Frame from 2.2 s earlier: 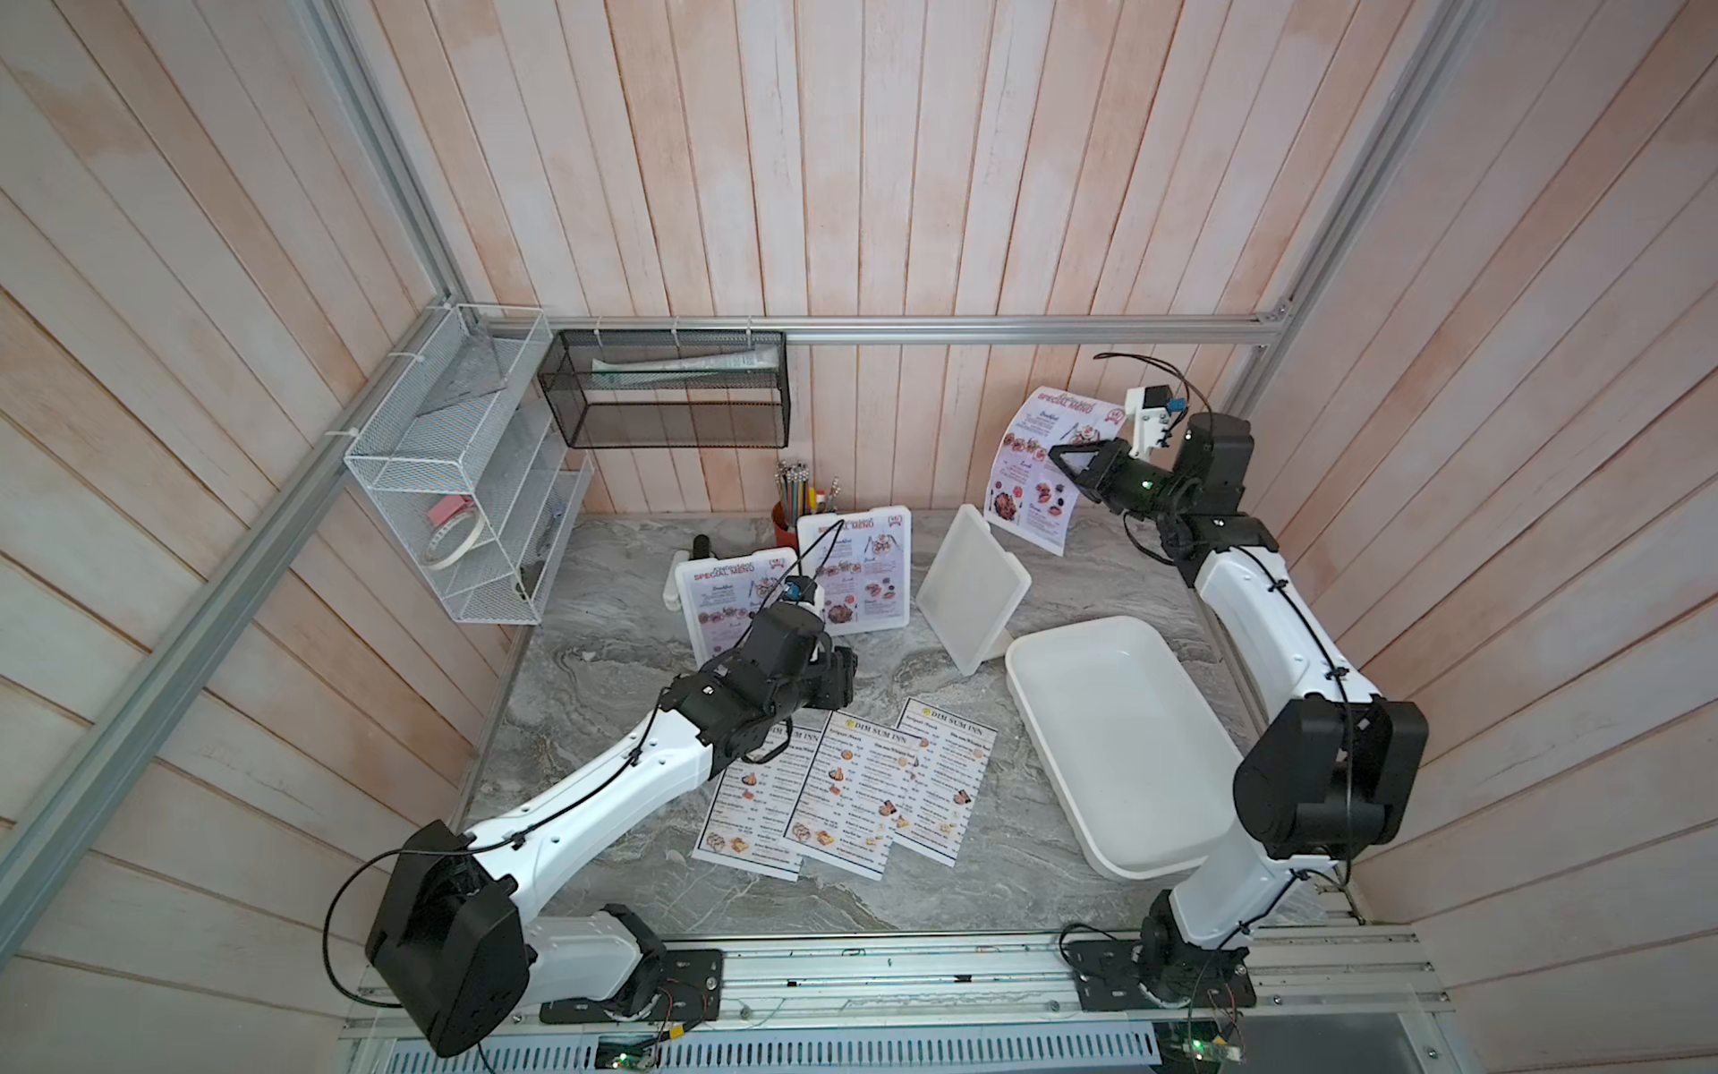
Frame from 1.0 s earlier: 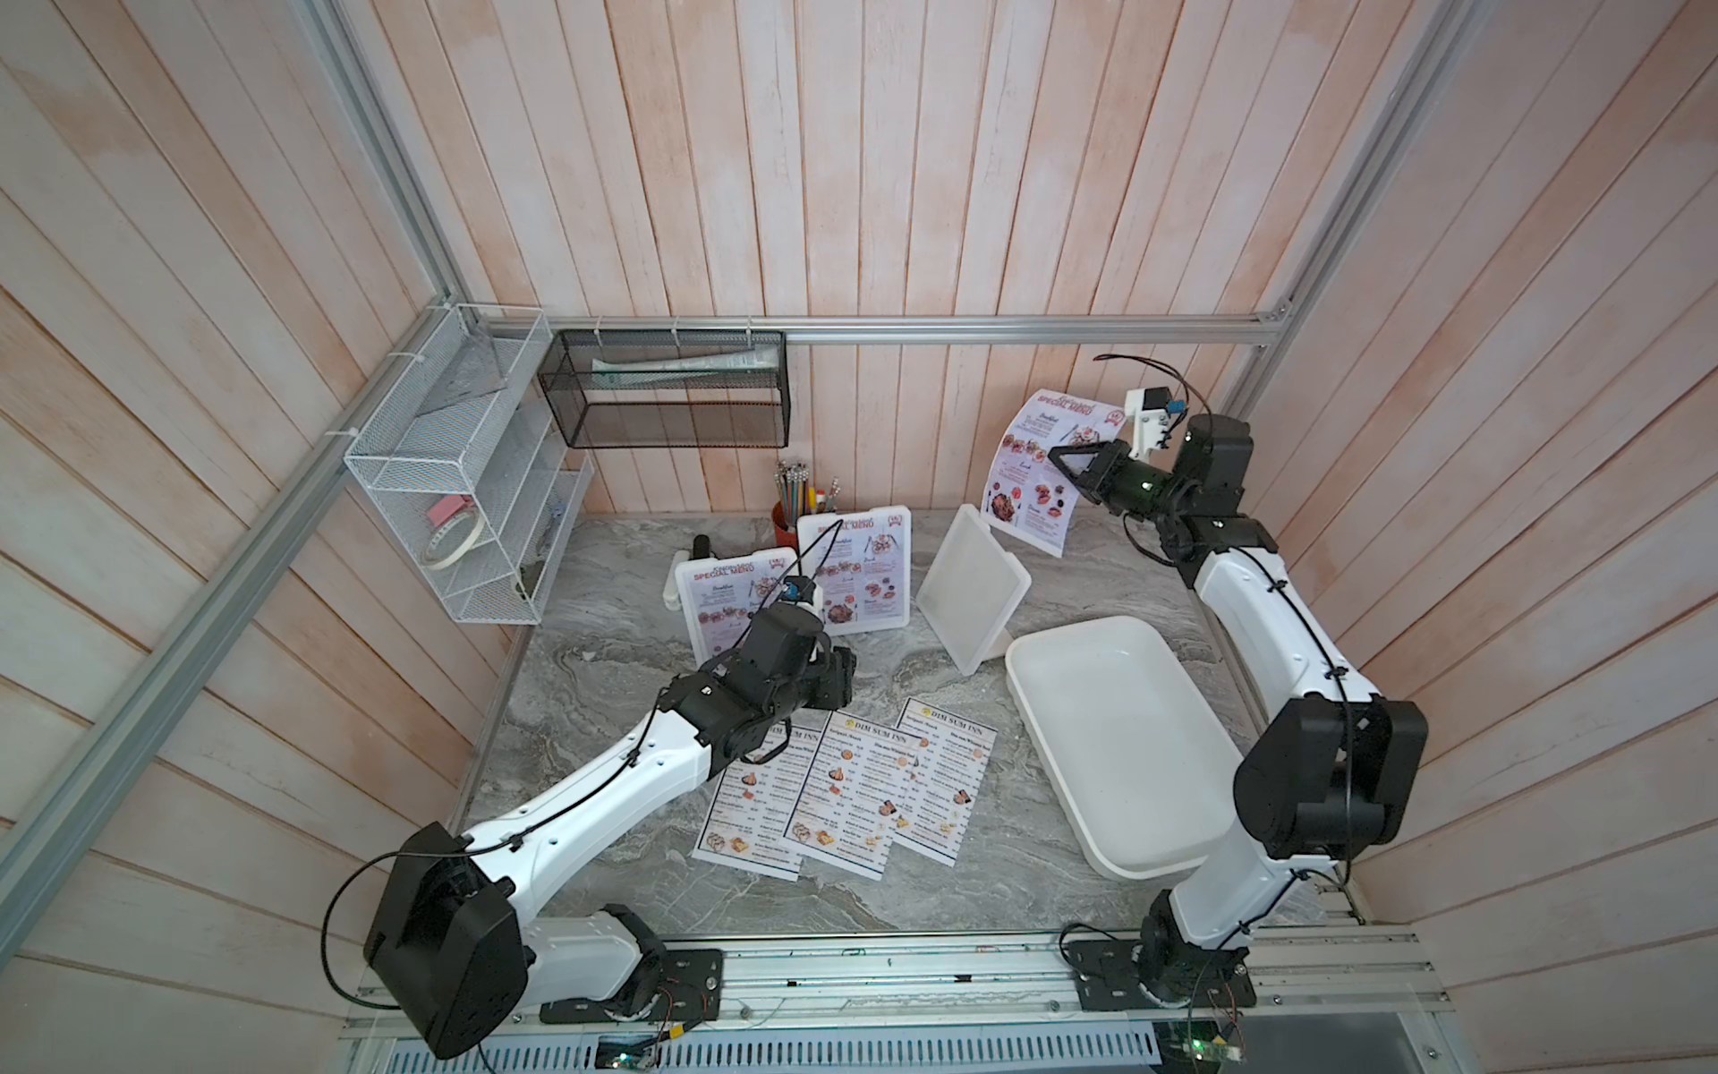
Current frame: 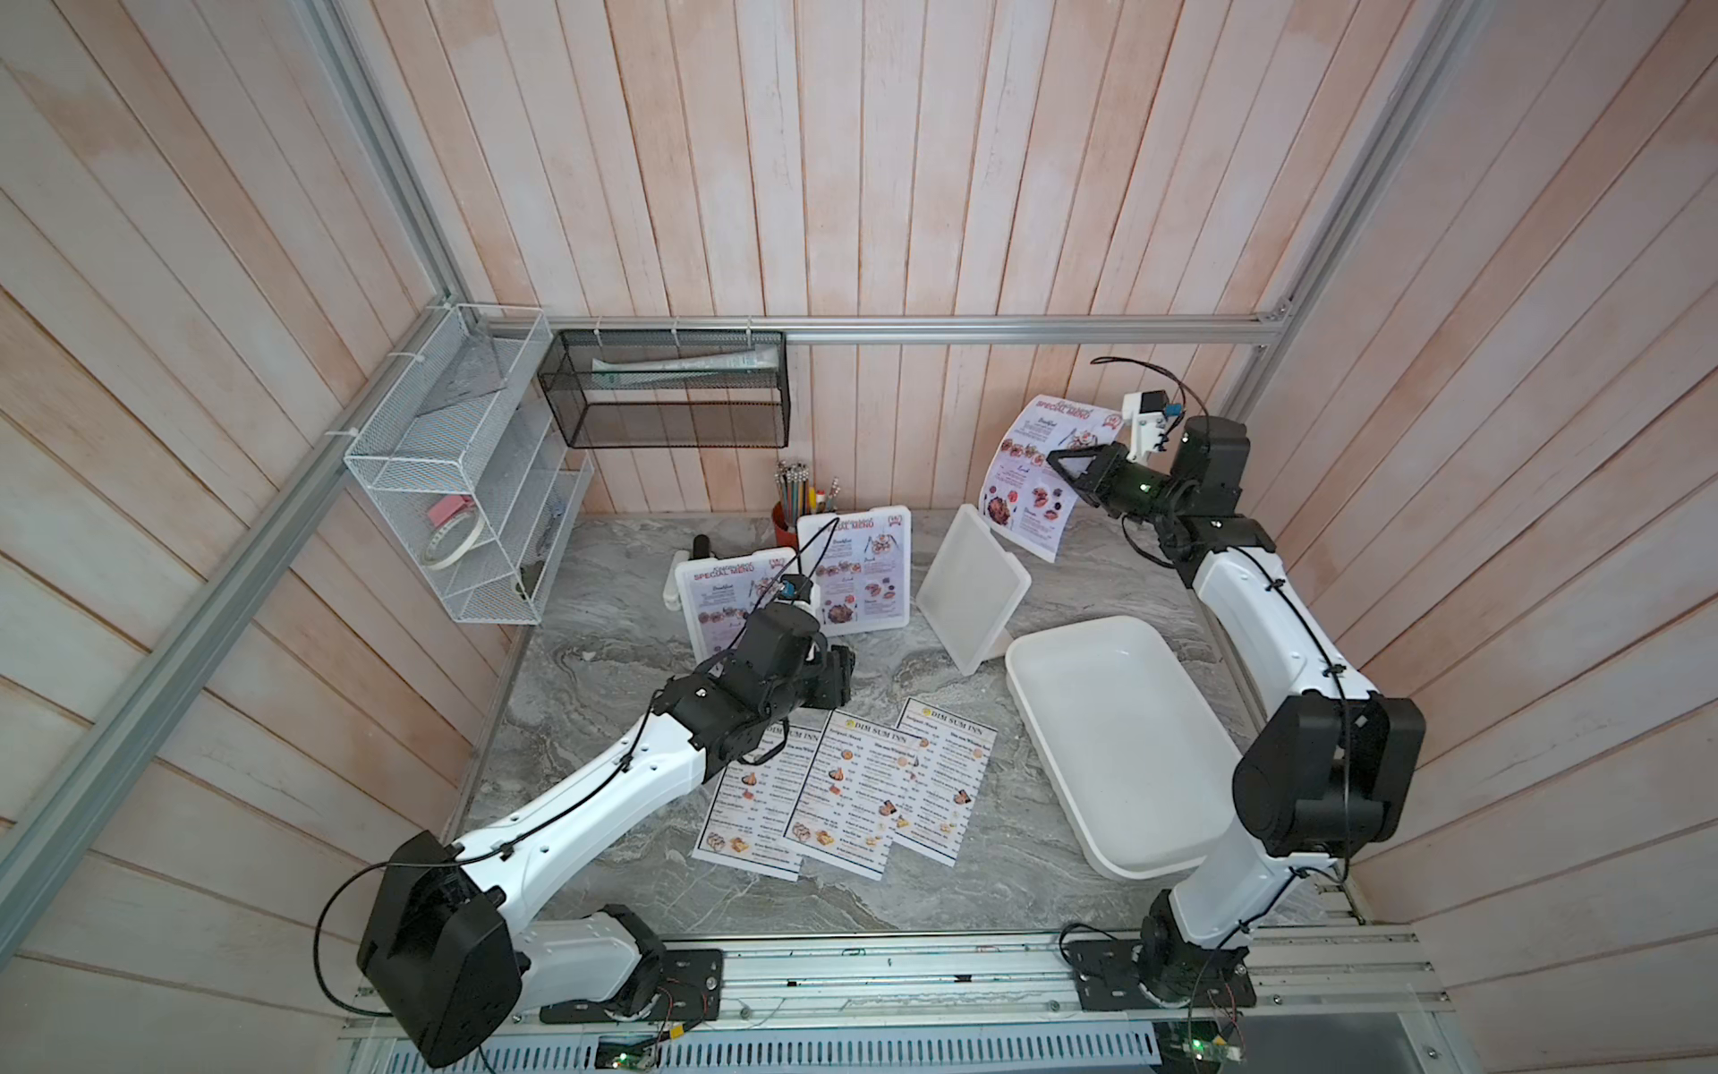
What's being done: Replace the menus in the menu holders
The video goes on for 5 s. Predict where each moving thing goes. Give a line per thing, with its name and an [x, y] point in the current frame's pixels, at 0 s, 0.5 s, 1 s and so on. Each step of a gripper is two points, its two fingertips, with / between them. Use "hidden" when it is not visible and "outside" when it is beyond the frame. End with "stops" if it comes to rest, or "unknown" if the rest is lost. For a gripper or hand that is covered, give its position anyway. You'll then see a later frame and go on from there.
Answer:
pink special menu sheet: [1047, 475] [1047, 476] [1047, 479] [1058, 477] [1078, 491] [1090, 510] stops
robot's right gripper: [1049, 456]/[1049, 456] [1049, 456]/[1049, 456] [1048, 460]/[1048, 460] [1053, 464]/[1053, 465] [1085, 466]/[1085, 466] [1093, 496]/[1093, 496] stops

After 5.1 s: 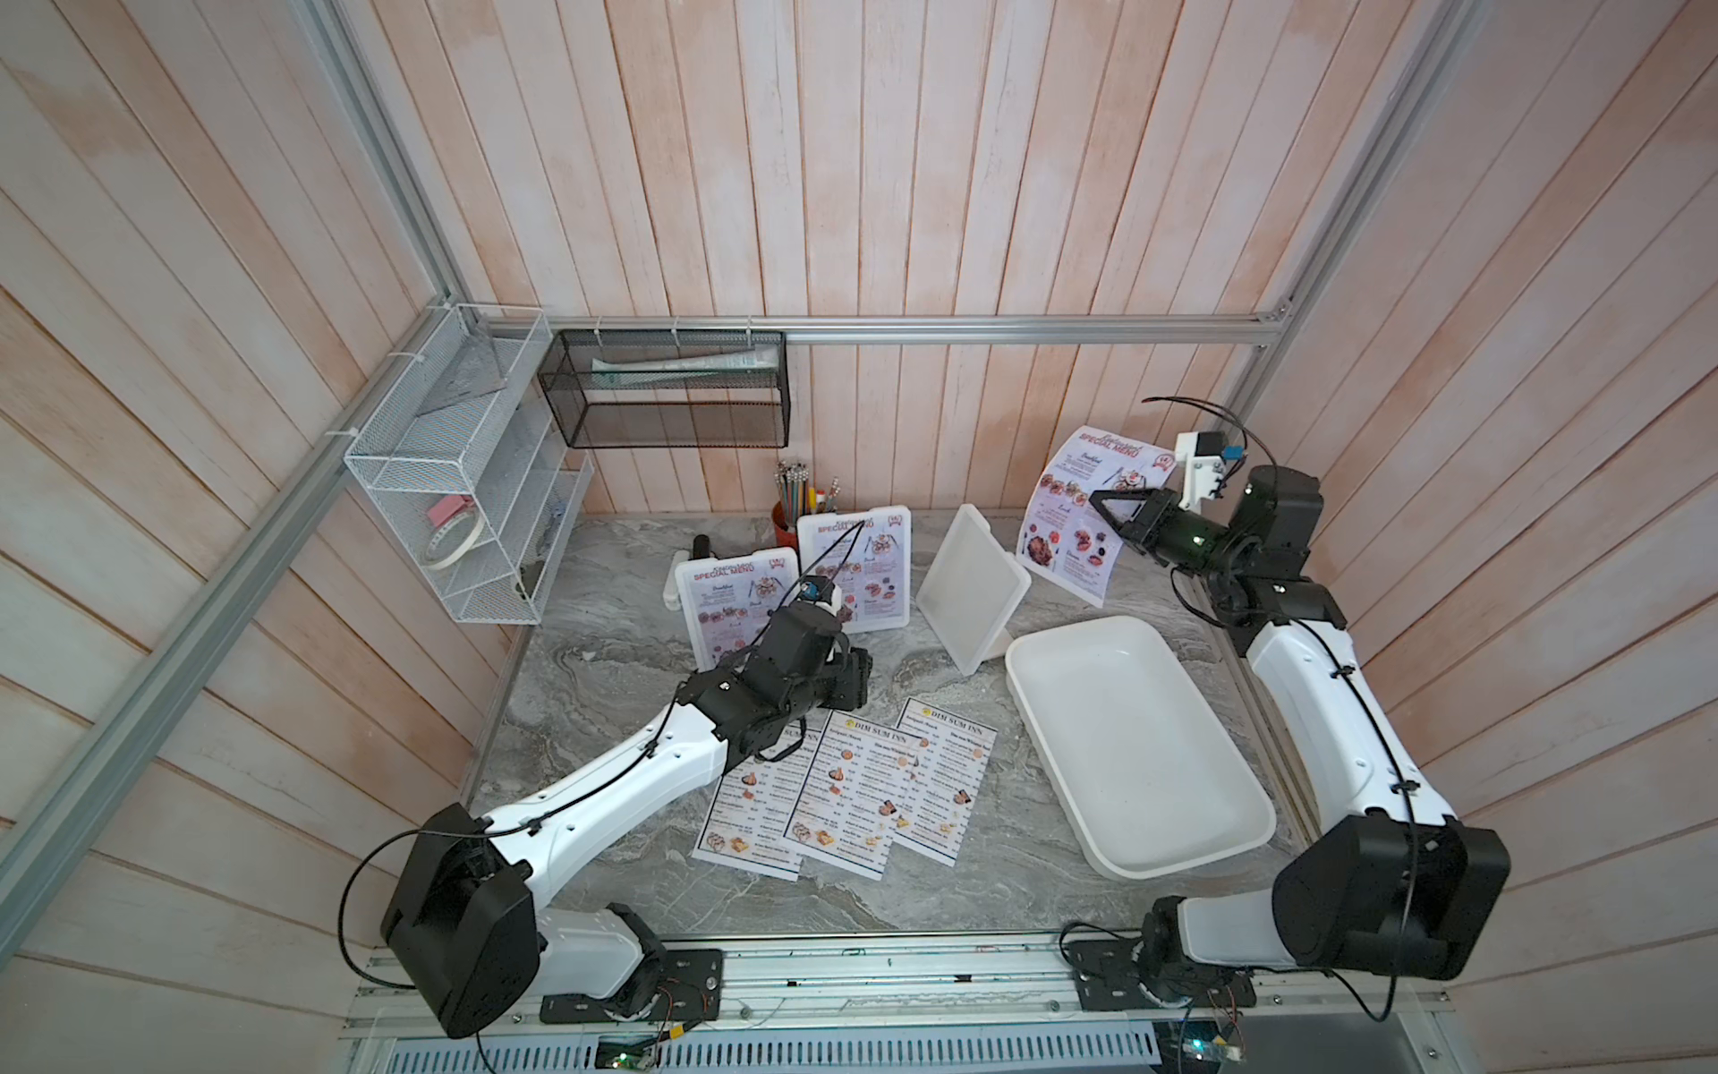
pink special menu sheet: [1092, 513] [1092, 513] [1090, 518] [1091, 515] [1092, 510] [1091, 508] [1086, 512] [1082, 517] [1072, 507] [1051, 501] [1025, 500]
robot's right gripper: [1093, 496]/[1094, 496] [1093, 496]/[1093, 497] [1090, 500]/[1090, 500] [1088, 501]/[1088, 502] [1092, 489]/[1092, 489] [1090, 491]/[1091, 492] [1088, 495]/[1088, 496] [1086, 498]/[1086, 498] [1077, 492]/[1078, 492] [1047, 480]/[1047, 480] [1014, 474]/[1015, 474]

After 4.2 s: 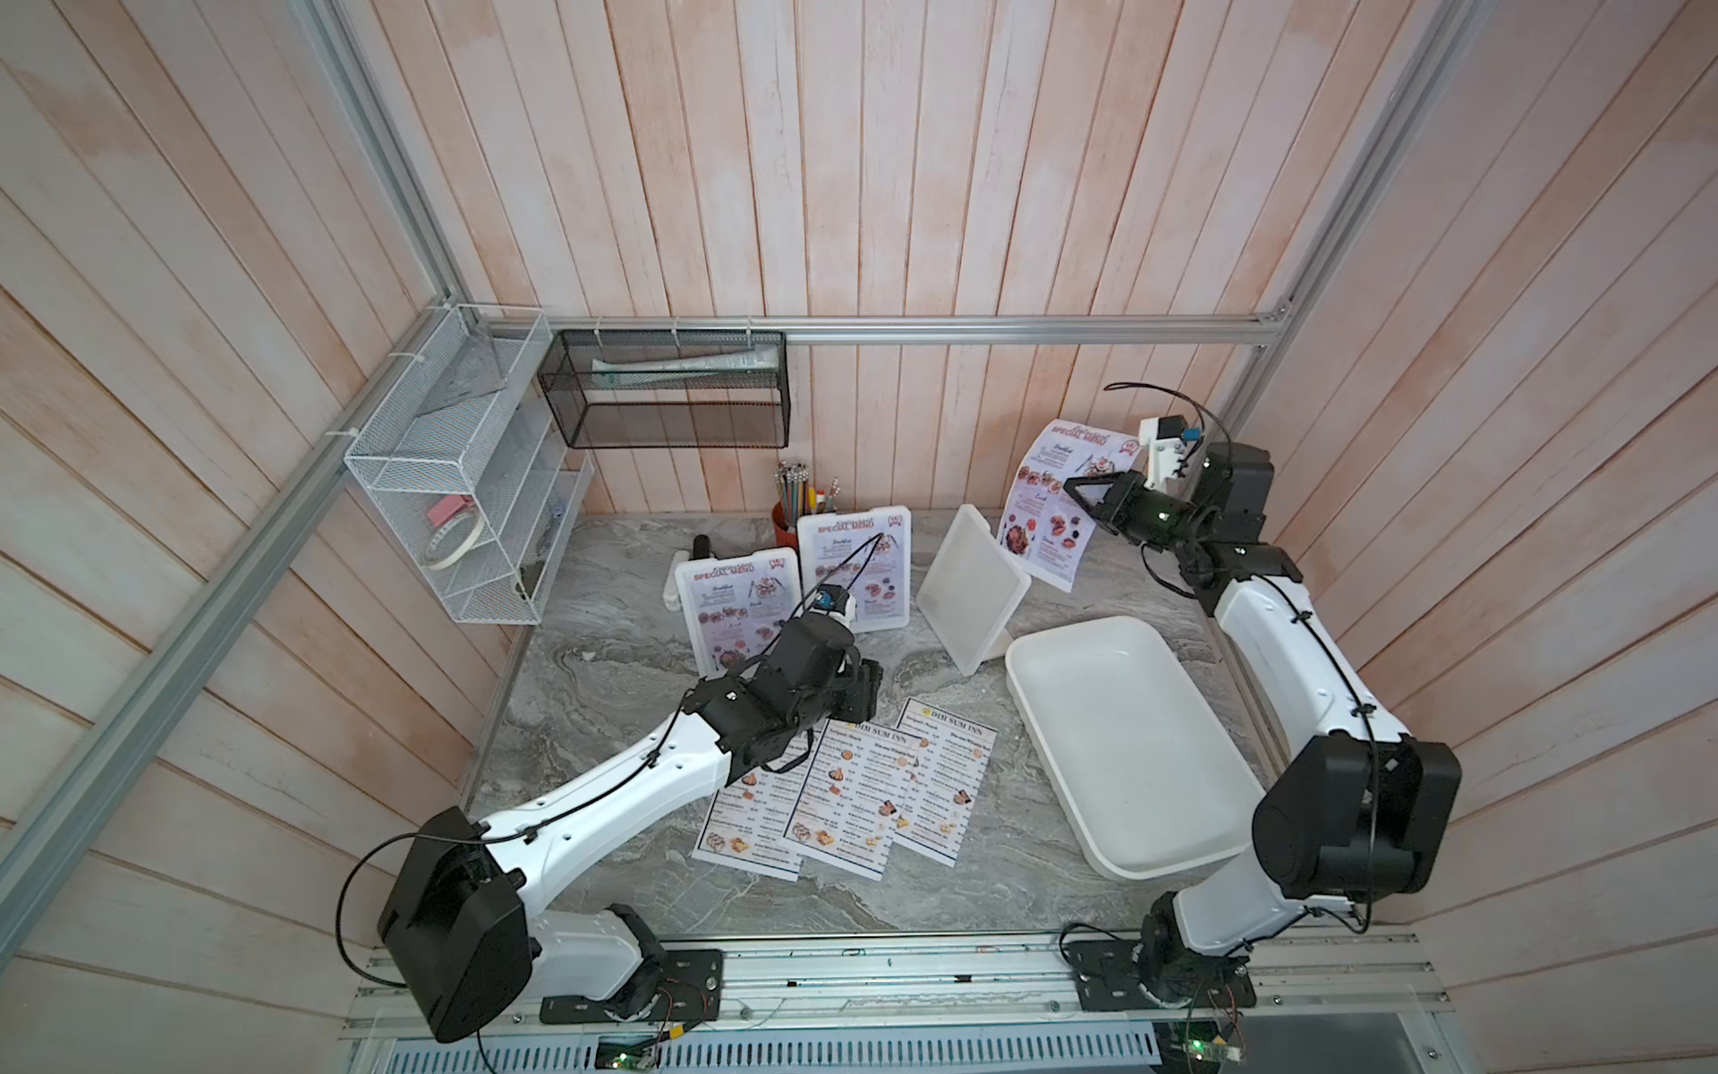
pink special menu sheet: [1068, 502] [1043, 501] [1017, 500] [1004, 502] [1010, 508] [1005, 517] [994, 535] [982, 565] [972, 588] stops
robot's left gripper: [836, 665]/[880, 673] [836, 653]/[881, 663] [844, 647]/[889, 659] [842, 645]/[887, 657] [844, 645]/[889, 656] [847, 646]/[892, 658] [850, 648]/[894, 659] [855, 646]/[899, 657] [807, 655]/[853, 659] [795, 677]/[842, 679] [800, 677]/[846, 680]
robot's right gripper: [1066, 484]/[1066, 484] [1032, 479]/[1033, 480] [1009, 483]/[1009, 484] [1009, 488]/[1010, 488] [1012, 504]/[1013, 504] [1002, 528]/[1008, 528] [1018, 515]/[1032, 516] [1027, 505]/[1039, 507] [1008, 538]/[1043, 543] [1013, 604]/[1052, 610] [1032, 582]/[1068, 591]

